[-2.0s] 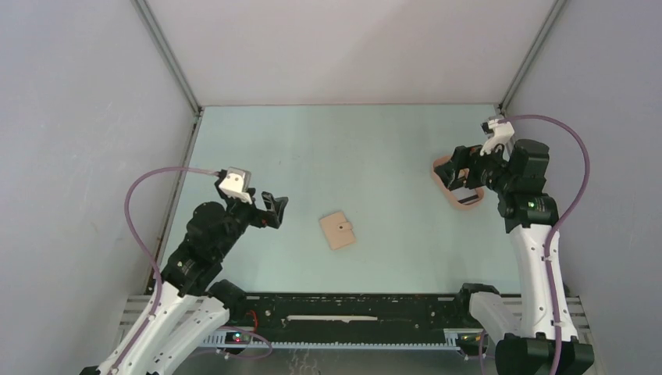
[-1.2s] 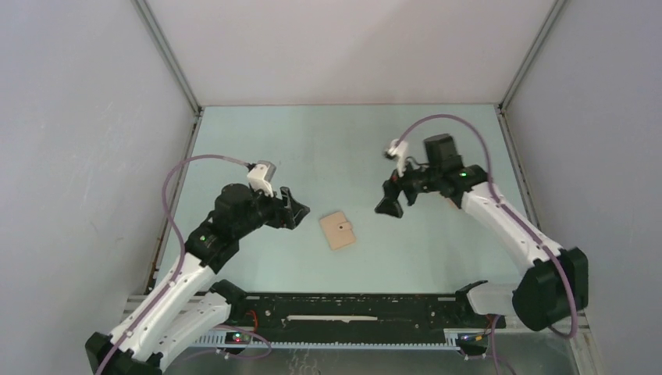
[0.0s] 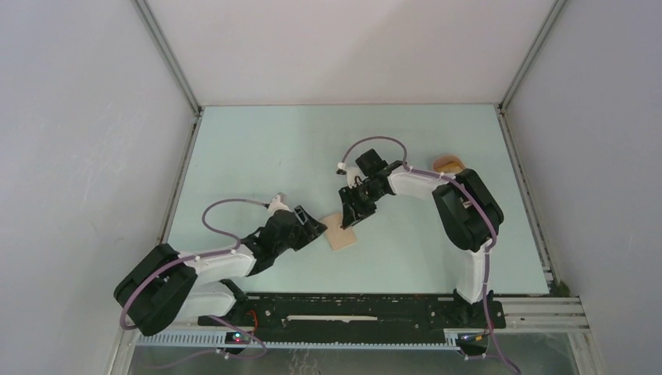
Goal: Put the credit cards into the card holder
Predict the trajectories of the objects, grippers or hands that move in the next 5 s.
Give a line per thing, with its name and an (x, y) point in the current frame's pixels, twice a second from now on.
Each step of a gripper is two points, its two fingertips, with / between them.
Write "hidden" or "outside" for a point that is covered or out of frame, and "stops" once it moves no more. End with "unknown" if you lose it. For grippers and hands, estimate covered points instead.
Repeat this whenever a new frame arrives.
tan card holder: (337, 230) (335, 232) (335, 231) (338, 227) (351, 235) (350, 236) (348, 236) (346, 227) (347, 230) (349, 232) (351, 238)
robot's left gripper: (313, 235)/(325, 227) (321, 233)/(332, 226) (329, 229)/(329, 229) (332, 224)/(332, 224) (347, 228)/(347, 228) (347, 230)/(347, 230) (345, 230)/(345, 230) (339, 222)/(339, 222) (335, 221)/(335, 221) (342, 229)/(342, 229) (345, 236)/(345, 236)
robot's right gripper: (343, 227)/(351, 224) (342, 228)/(347, 226) (344, 230)/(349, 227) (359, 232)/(359, 215) (355, 239)/(355, 222) (353, 237)/(353, 231) (353, 237)/(353, 237) (369, 249)/(367, 239) (370, 228)/(372, 210) (365, 227)/(365, 213) (366, 229)/(365, 225)

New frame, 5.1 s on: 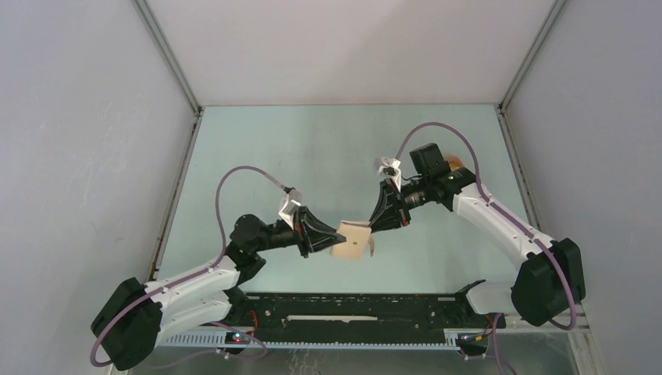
tan card holder: (352, 239) (354, 230) (355, 216) (353, 211) stops
robot's left gripper: (346, 237)/(346, 237) (327, 210)/(337, 223) (326, 217)/(342, 232) (330, 216)/(348, 226) (329, 216)/(342, 223) (329, 218)/(339, 225) (327, 214)/(336, 221) (327, 212)/(334, 220) (328, 217)/(332, 221) (332, 216)/(335, 219) (336, 218)/(336, 218)
robot's right gripper: (366, 230)/(365, 230) (367, 222)/(367, 222) (368, 211)/(368, 211) stops

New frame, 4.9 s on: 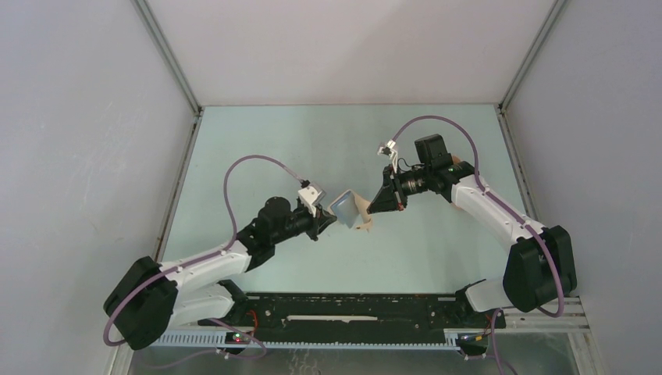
tan card holder: (351, 210) (348, 217) (350, 228) (351, 229) (354, 231) (354, 231) (352, 230) (348, 227) (338, 224) (331, 225) (324, 230)
robot's left gripper: (336, 217)/(336, 217) (332, 229)/(332, 229) (335, 241)/(335, 241) (339, 243)/(339, 243) (342, 241)/(342, 241) (344, 241)/(344, 241) (342, 237)/(342, 237) (332, 236)/(337, 234) (324, 236)/(331, 234) (306, 236)/(315, 232) (300, 223)/(306, 220)
robot's right gripper: (368, 210)/(368, 210) (376, 205)/(381, 197) (360, 233)/(360, 223) (359, 229)/(362, 225) (356, 230)/(360, 227) (351, 227)/(355, 225) (345, 221)/(348, 223) (338, 220)/(340, 222) (331, 221)/(334, 223) (321, 227)/(324, 229) (320, 238)/(323, 238)

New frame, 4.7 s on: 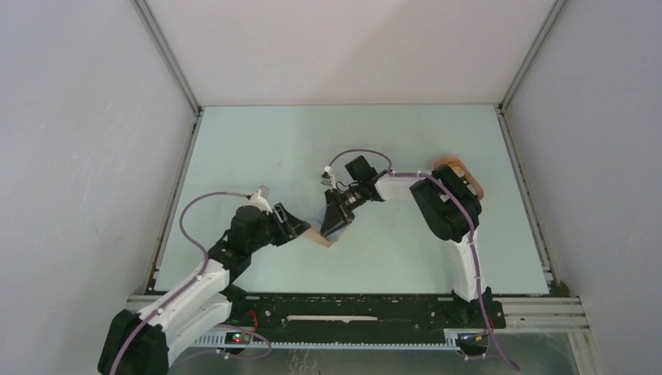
robot's left gripper: (299, 229)/(308, 225) (307, 224)/(310, 223) (315, 217)/(318, 216) (313, 231)/(315, 230) (313, 231)/(315, 230) (316, 224)/(318, 224) (321, 216)/(322, 216) (319, 214)/(323, 213) (315, 205)/(319, 205) (276, 189)/(298, 198) (268, 197)/(294, 205)
robot's right gripper: (321, 233)/(324, 234) (322, 240)/(324, 240) (324, 241)/(325, 241) (328, 236)/(329, 236) (334, 217)/(336, 214) (343, 219)/(346, 216) (354, 227)/(355, 226) (361, 216)/(364, 210) (373, 207)/(376, 198) (431, 162)/(453, 152) (429, 170)/(449, 171)

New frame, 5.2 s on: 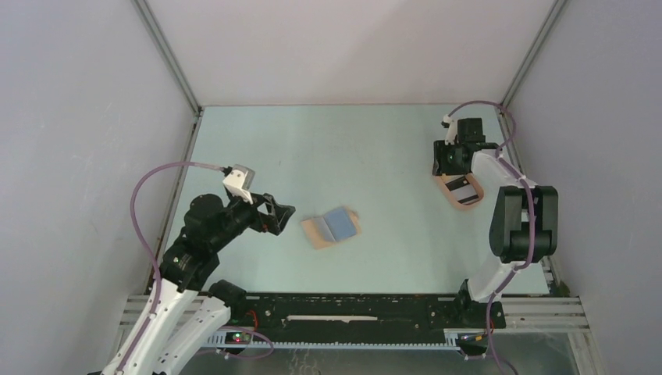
peach oval tray: (457, 182) (448, 187) (417, 203) (417, 204) (419, 200) (420, 198) stops
white card with black stripe: (464, 194) (455, 199) (422, 215) (423, 215) hidden (430, 203) (430, 203) (427, 202) stops
robot's right gripper: (435, 173)/(448, 173) (430, 189)/(435, 188) (396, 213)/(399, 210) (413, 222)/(415, 220) (426, 211)/(438, 197) (410, 195)/(423, 199) (405, 195)/(414, 202) (400, 194)/(406, 199) (398, 189)/(403, 194) stops

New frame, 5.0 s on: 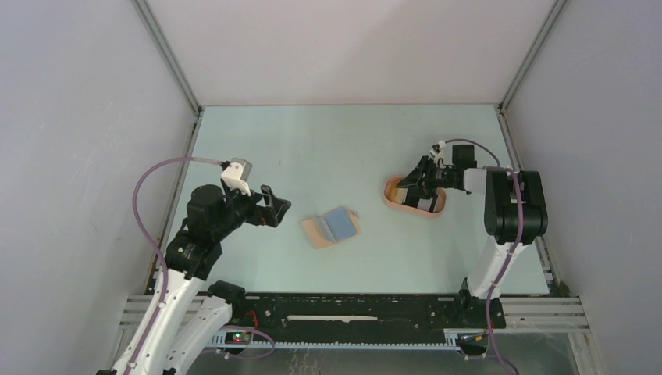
white card with black stripe: (425, 201) (425, 200) (425, 200) (423, 198) (418, 193) (421, 194) (387, 219) (376, 227) (373, 229) (361, 222) (349, 212)
robot's left gripper: (264, 196)/(289, 202) (264, 196)/(289, 202) (264, 196)/(289, 202) (264, 196)/(289, 202) (265, 196)/(290, 203) (287, 200)/(305, 209) (329, 210)/(338, 224) (351, 218)/(356, 230) (364, 219)/(366, 225) (365, 219)/(365, 219) (336, 204)/(336, 204)
robot's right gripper: (398, 185)/(403, 192) (404, 184)/(407, 189) (408, 186)/(409, 187) (413, 189)/(413, 189) (429, 190)/(429, 190) (427, 185)/(427, 185) (386, 217)/(386, 217) (383, 222)/(383, 222) (381, 223)/(381, 223) (381, 228)/(378, 218) (376, 212)/(377, 209)

